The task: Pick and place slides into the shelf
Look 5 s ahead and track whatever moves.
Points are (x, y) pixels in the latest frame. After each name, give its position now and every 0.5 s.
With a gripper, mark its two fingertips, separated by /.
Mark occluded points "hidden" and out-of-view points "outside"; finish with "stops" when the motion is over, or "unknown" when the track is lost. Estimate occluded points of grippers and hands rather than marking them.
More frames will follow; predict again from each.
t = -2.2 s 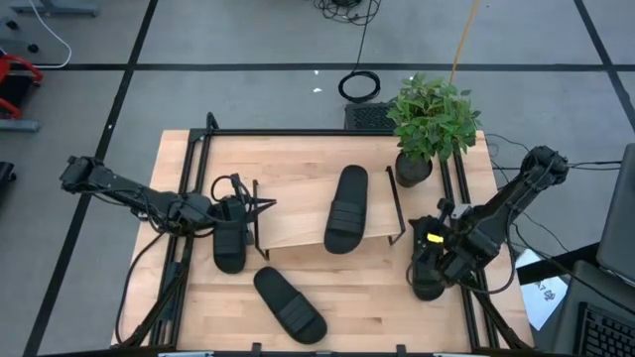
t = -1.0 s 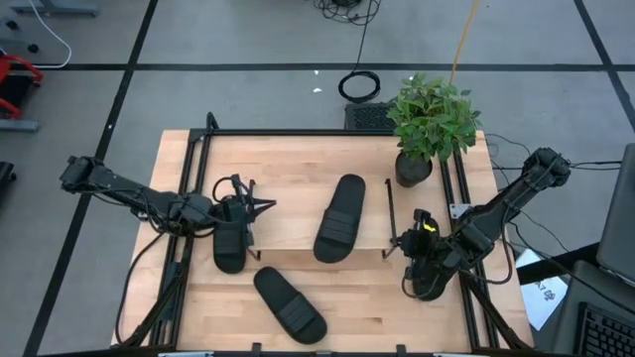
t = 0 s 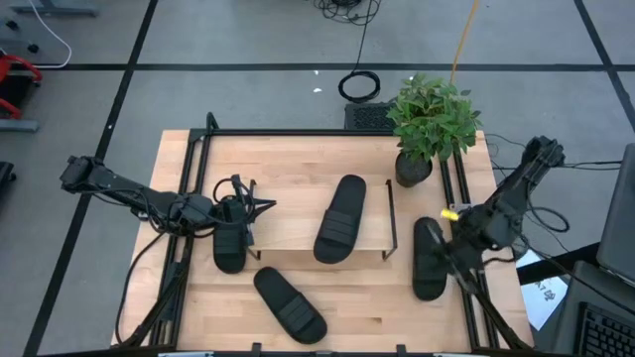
robot's left gripper: (276, 200)/(277, 202) (276, 200)/(277, 202) (277, 202)/(277, 203) (308, 218)/(308, 220) (333, 211)/(333, 215) (325, 227)/(324, 243) (328, 222)/(327, 235) (332, 219)/(330, 231) (330, 223)/(330, 224) (327, 217)/(327, 217) (340, 236)/(340, 236)
robot's right gripper: (418, 277)/(418, 277) (405, 252)/(405, 252) (412, 226)/(412, 226) (415, 224)/(415, 224) stops

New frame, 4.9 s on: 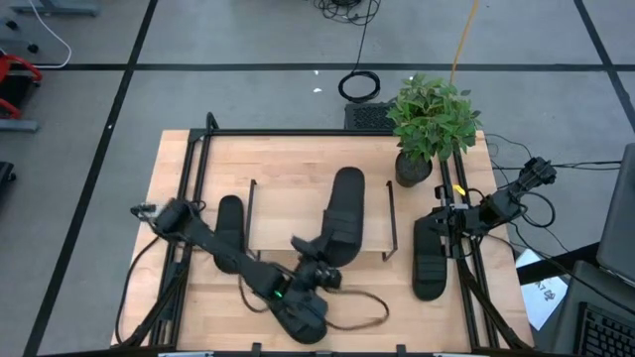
black slide sandal: (343, 217) (357, 228) (357, 225) (358, 221) (358, 215) (357, 220) stops
robot's left gripper: (334, 230)/(334, 230) (348, 239)/(348, 239) (348, 237)/(348, 237) (354, 240)/(354, 240) (349, 228)/(349, 228) (347, 233)/(347, 233) (348, 232)/(348, 232) (349, 233)/(350, 237) (348, 231)/(351, 240) (349, 233)/(352, 241) (312, 270)/(316, 275)

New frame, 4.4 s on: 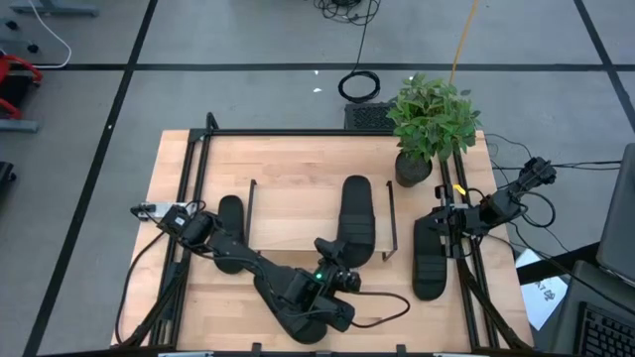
robot's left gripper: (351, 233)/(353, 242) (328, 264)/(330, 269) (246, 239)/(246, 239) (228, 204)/(228, 204) (230, 224)/(230, 224) (224, 295)/(224, 295) (236, 222)/(236, 222) (230, 233)/(230, 233) (236, 225)/(236, 225) stops
robot's right gripper: (417, 222)/(417, 222) (417, 222)/(417, 222) (413, 225)/(413, 225) (411, 227)/(411, 227) (407, 230)/(407, 230) (407, 230)/(407, 230) (407, 230)/(407, 230) (409, 228)/(409, 228) (408, 229)/(408, 229) (409, 237)/(409, 237) (414, 259)/(414, 259)

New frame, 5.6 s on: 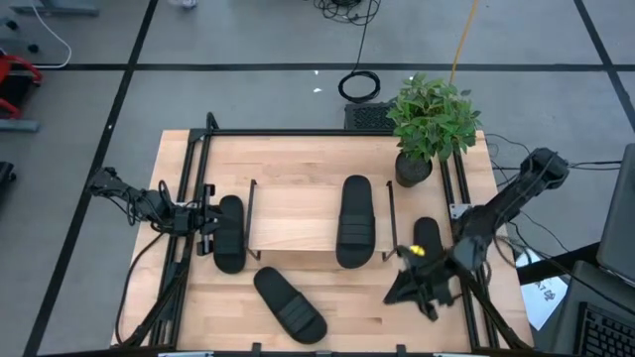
robot's right gripper: (385, 304)/(385, 304) (359, 335)/(359, 335) (358, 353)/(358, 353) (335, 346)/(335, 346) (322, 338)/(322, 338) (322, 331)/(320, 327) (323, 336)/(319, 325) (325, 344)/(323, 332) (347, 335)/(347, 334) (399, 323)/(399, 323) (436, 267)/(436, 267)

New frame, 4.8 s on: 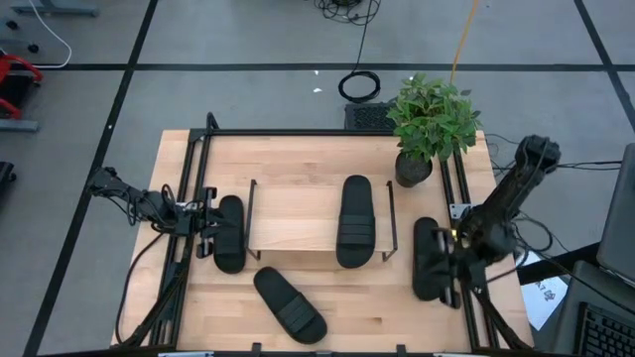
robot's left gripper: (237, 226)/(237, 228) (239, 236)/(239, 238) (252, 282)/(252, 282) (258, 295)/(258, 295) (268, 305)/(268, 306) (272, 312)/(272, 312) (276, 306)/(275, 308) (275, 302)/(270, 316) (274, 306)/(266, 326) (280, 310)/(271, 332) (290, 310)/(280, 333)
robot's right gripper: (417, 278)/(417, 278) (429, 254)/(429, 254) stops

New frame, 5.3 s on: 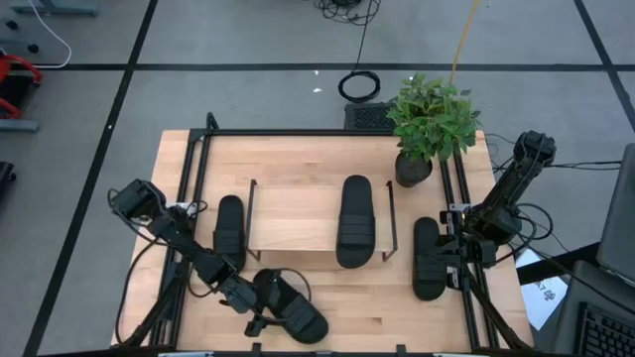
black slide sandal: (292, 306) (293, 306) (288, 274) (283, 241) (279, 208) (290, 209) (299, 211) (303, 218) stops
robot's left gripper: (293, 303)/(286, 325) (294, 317)/(292, 322) (265, 334)/(265, 335) (252, 289)/(252, 289) (268, 228)/(268, 228) (279, 222)/(279, 222) (286, 225)/(286, 225) (292, 231)/(292, 231) (298, 227)/(296, 228) (303, 222)/(298, 227) (306, 216)/(295, 229)

